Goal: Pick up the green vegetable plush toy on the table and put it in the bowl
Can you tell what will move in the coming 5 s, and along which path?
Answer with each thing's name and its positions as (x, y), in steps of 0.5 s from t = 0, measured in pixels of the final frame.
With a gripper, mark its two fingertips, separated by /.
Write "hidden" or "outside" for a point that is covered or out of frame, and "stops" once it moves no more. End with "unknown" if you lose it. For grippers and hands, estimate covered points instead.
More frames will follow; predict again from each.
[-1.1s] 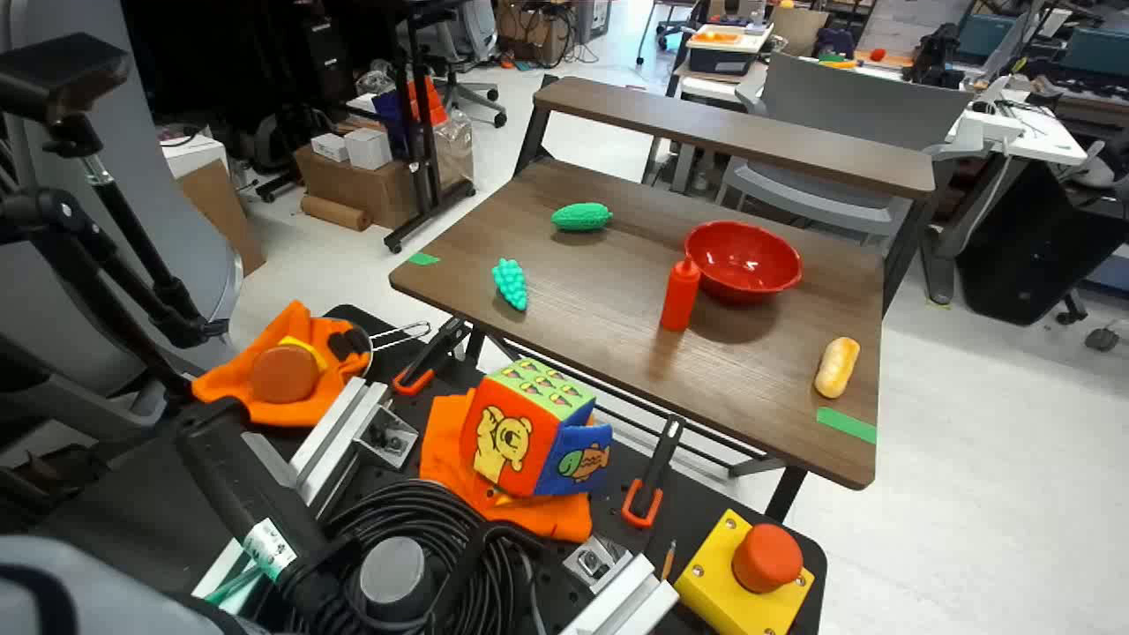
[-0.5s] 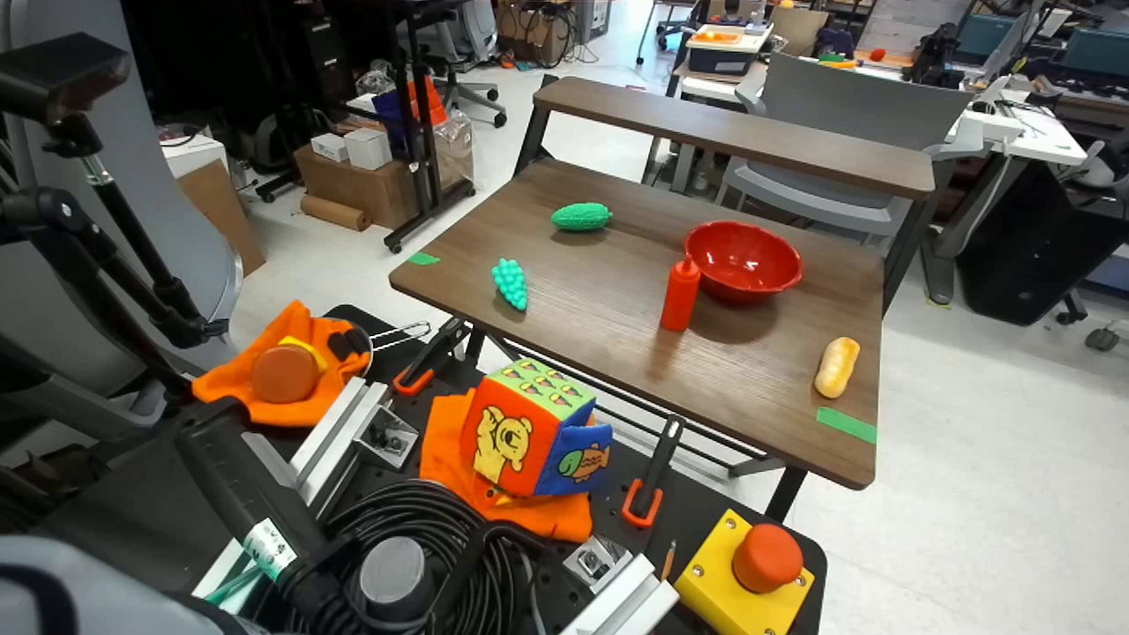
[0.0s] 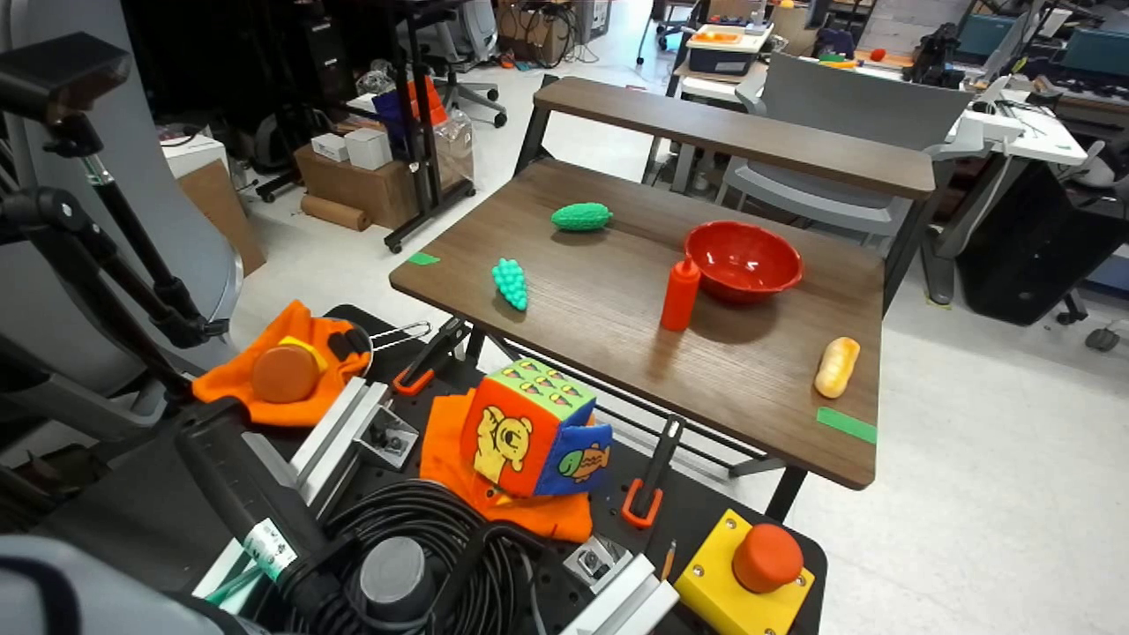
green vegetable plush toy: (582, 217) (582, 217) (582, 217) (582, 217) (582, 217) (582, 217) (581, 212) (597, 163) (683, 124) (757, 167) (748, 217)
gripper: (810, 28)/(667, 24) (645, 54)/(547, 33) (587, 103)/(524, 77) (593, 160)/(547, 133) (583, 208)/(547, 183) (583, 226)/(553, 205) (583, 222)/(567, 212) (595, 163)/(573, 157) (709, 124)/(676, 121) (781, 176)/(743, 173) (765, 222)/(730, 220)

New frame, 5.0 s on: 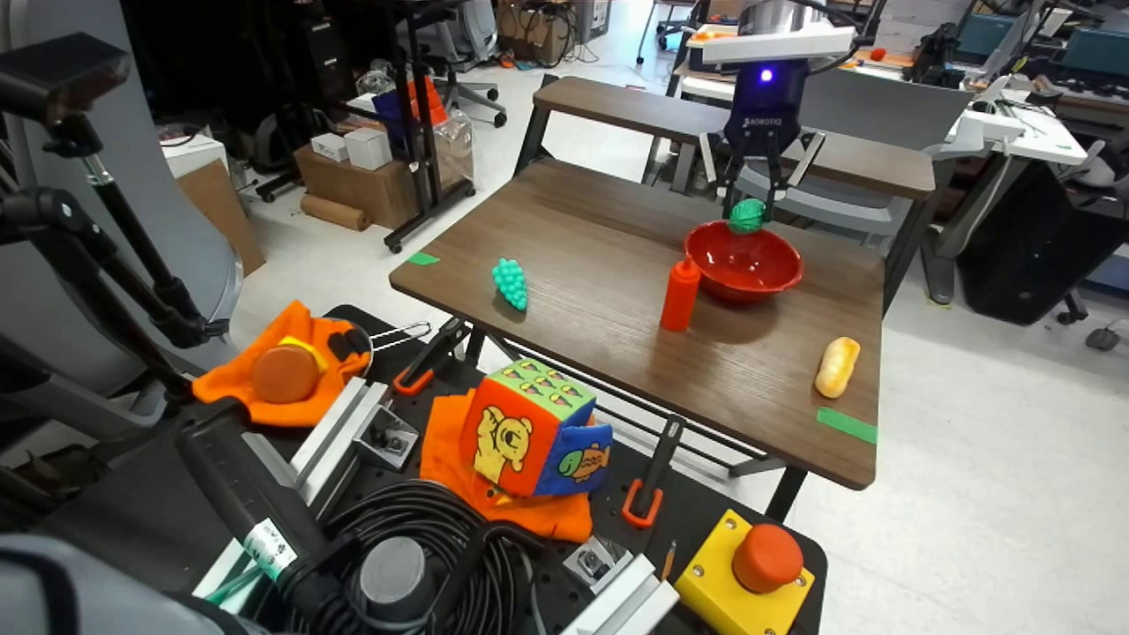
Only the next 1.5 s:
green vegetable plush toy: (748, 217) (737, 247) (734, 265) (730, 265)
gripper: (765, 222)/(730, 220) (751, 257)/(717, 254) (757, 273)/(712, 269) (782, 234)/(710, 231)

